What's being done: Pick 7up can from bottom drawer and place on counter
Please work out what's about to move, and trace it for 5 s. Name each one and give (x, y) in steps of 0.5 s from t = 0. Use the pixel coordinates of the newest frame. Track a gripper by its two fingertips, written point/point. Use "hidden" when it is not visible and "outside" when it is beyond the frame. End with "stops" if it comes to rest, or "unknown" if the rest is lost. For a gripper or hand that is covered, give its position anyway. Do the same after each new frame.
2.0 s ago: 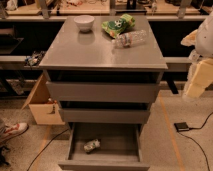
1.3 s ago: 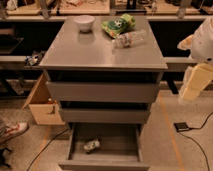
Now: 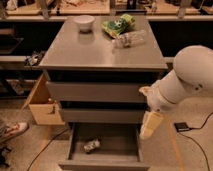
robot gripper: (142, 138)/(140, 90) (134, 143)/(132, 98) (125, 148)/(125, 107) (118, 153)/(120, 116) (113, 156)/(116, 123) (109, 160)/(113, 127) (103, 164)/(107, 133) (98, 166)/(104, 136) (93, 168)/(101, 140) (89, 165)/(96, 137) (88, 161)/(95, 134)

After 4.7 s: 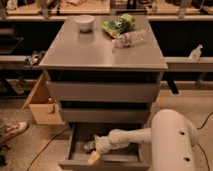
crushed 7up can: (92, 146) (92, 146) (92, 146) (92, 146) (92, 146) (91, 147) (90, 147) (91, 146) (92, 144) (93, 142) (93, 141)
robot gripper: (88, 164)/(95, 136) (88, 159)/(95, 133) (88, 156)/(95, 132) (87, 155)/(95, 131) (87, 155)/(94, 132) (86, 154)/(92, 136) (87, 153)/(91, 139) (88, 151)/(92, 140) (90, 150)/(93, 138) (91, 149)/(93, 137) (91, 147)/(93, 135)

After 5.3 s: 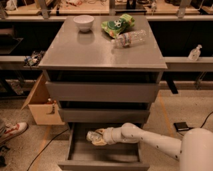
crushed 7up can: (95, 137) (97, 130) (99, 125) (98, 118) (96, 112) (95, 107) (95, 104) (93, 94) (93, 85) (92, 77) (92, 68)
robot gripper: (93, 143)/(95, 131) (95, 136)/(98, 124) (97, 132)/(100, 119) (96, 126)/(98, 112) (94, 120)/(96, 105) (94, 115)/(95, 100) (94, 113)/(95, 97) (93, 103)/(93, 86) (93, 94)/(92, 77) (92, 86)/(92, 68) (92, 78)/(91, 60)

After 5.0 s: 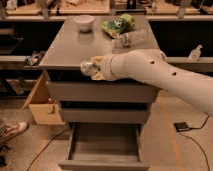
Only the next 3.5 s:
crushed 7up can: (92, 68) (92, 61) (93, 53) (93, 51) stops
robot gripper: (92, 78)/(91, 60) (92, 70)/(92, 52) (91, 61)/(94, 44) (91, 58)/(93, 43) (92, 56)/(95, 42) (92, 57)/(95, 41) (92, 61)/(96, 41) (94, 69)/(100, 34)

